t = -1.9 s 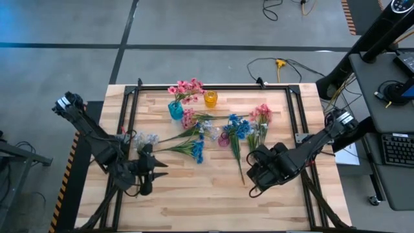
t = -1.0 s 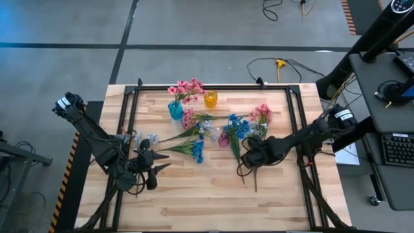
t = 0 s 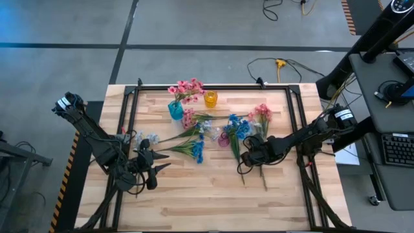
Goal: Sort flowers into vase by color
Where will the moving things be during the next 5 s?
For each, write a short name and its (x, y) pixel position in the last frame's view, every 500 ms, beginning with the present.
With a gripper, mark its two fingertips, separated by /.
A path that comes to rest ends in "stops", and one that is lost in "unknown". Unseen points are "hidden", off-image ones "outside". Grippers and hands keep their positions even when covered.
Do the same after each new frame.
white flower bunch: (256, 147) (258, 143) (259, 130) (259, 108) (260, 87) (257, 67) (250, 55) (245, 53) (240, 51) (235, 52) (231, 53)
robot's left gripper: (169, 157)/(171, 163) (169, 157)/(170, 163) (169, 157)/(170, 163) (169, 155)/(171, 161) (169, 152)/(171, 158) (169, 151)/(170, 157) (168, 149)/(170, 155) stops
robot's right gripper: (252, 149)/(254, 148) (253, 147)/(254, 147) (255, 134)/(256, 134) (256, 110)/(256, 110) (263, 92)/(263, 92) (251, 70)/(252, 69) (250, 57)/(250, 57) (241, 56)/(241, 56) (237, 60)/(237, 59) (233, 60)/(233, 60) (227, 64)/(227, 64)

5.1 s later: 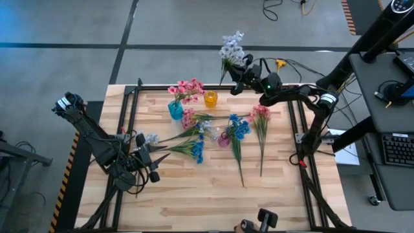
white flower bunch: (230, 54) (224, 53) (220, 53) (215, 56) (214, 58) (213, 59) (213, 59) (213, 60) (212, 60) (212, 67) (212, 71)
robot's right gripper: (226, 64)/(226, 64) (221, 64)/(221, 64) (217, 65)/(217, 64) (213, 67)/(213, 67) (212, 68)/(212, 68) (211, 68)/(212, 68) (211, 68)/(211, 68) (211, 68)/(211, 68) (211, 68)/(211, 68) (210, 70)/(211, 66) (210, 70)/(212, 65)

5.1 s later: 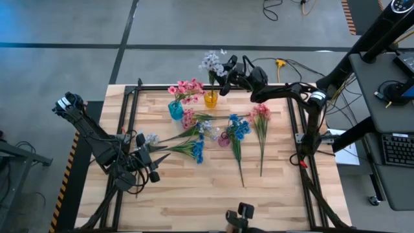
robot's left gripper: (168, 147)/(170, 153) (168, 147)/(170, 153) (168, 147)/(170, 153) (168, 148)/(170, 154) (170, 153)/(171, 159) (171, 162)/(172, 168) (170, 164)/(171, 169) (170, 163)/(170, 169) (170, 156)/(171, 162) (170, 154)/(171, 160) (172, 153)/(173, 158)
robot's right gripper: (210, 71)/(212, 65) (210, 72)/(213, 64) (215, 73)/(218, 64) (221, 71)/(224, 62) (236, 77)/(240, 68) (243, 99)/(247, 91) (254, 119)/(259, 114) (264, 130)/(271, 126) (260, 150)/(267, 145) (251, 163)/(259, 158) (261, 151)/(271, 146)

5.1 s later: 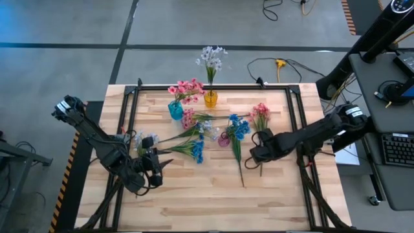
pink flower bunch: (261, 129) (261, 129) (261, 129) (261, 129) (261, 128) (258, 118) (256, 101) (254, 82) (245, 82) (211, 136) (184, 164)
robot's left gripper: (172, 153)/(173, 159) (172, 153)/(173, 159) (172, 153)/(173, 158) (172, 153)/(173, 158) (172, 153)/(173, 159) (172, 153)/(173, 159) (172, 153)/(174, 159) (172, 154)/(174, 159) (177, 160)/(178, 166) (180, 177)/(179, 184) (180, 167)/(179, 178)
robot's right gripper: (261, 148)/(271, 143) (257, 139)/(267, 134) (257, 139)/(266, 135) (259, 138)/(264, 136) (262, 137)/(264, 137) (261, 128)/(261, 128) (260, 111)/(260, 111) (260, 97)/(260, 97) (254, 99)/(254, 99) (234, 140)/(234, 140) (203, 172)/(203, 172)

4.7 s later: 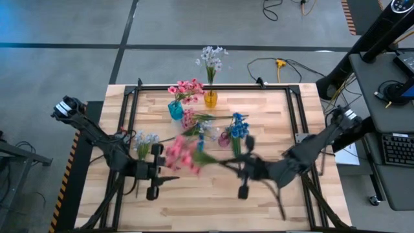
pink flower bunch: (197, 158) (176, 168) (167, 170) (162, 165) (161, 159) (161, 157) (163, 155) (161, 143) (149, 123) (135, 104) (135, 93)
robot's left gripper: (180, 170)/(179, 178) (180, 164)/(179, 180) (181, 162)/(179, 179) (183, 155)/(180, 172) (185, 152)/(184, 167) (185, 156)/(185, 163) (185, 158)/(185, 160) (184, 144)/(184, 146) (165, 117)/(166, 119) (149, 98)/(150, 99) (152, 92)/(153, 94)
robot's right gripper: (219, 162)/(220, 162) (198, 170)/(198, 170) (190, 171)/(190, 171) (186, 165)/(186, 165) (186, 161)/(186, 161) (186, 162)/(186, 161) (186, 166)/(187, 157) (193, 161)/(196, 150) (203, 155)/(206, 144) (204, 153)/(206, 142) (204, 149)/(206, 139)

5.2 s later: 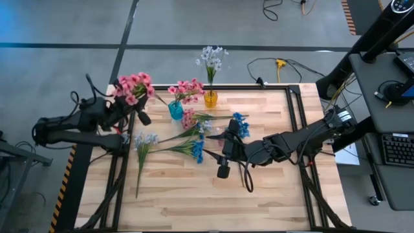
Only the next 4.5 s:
pink flower bunch: (138, 90) (142, 87) (148, 80) (156, 76) (157, 76) (157, 78) (157, 83) (157, 88) (157, 93) (153, 94)
robot's left gripper: (153, 88)/(154, 90) (156, 86)/(157, 88) (162, 80)/(163, 82) (167, 80)/(168, 82) (167, 80)/(168, 81) (166, 80)/(168, 83) (164, 83)/(168, 90) (159, 89)/(164, 99) (153, 94)/(161, 107) (147, 96)/(154, 109)

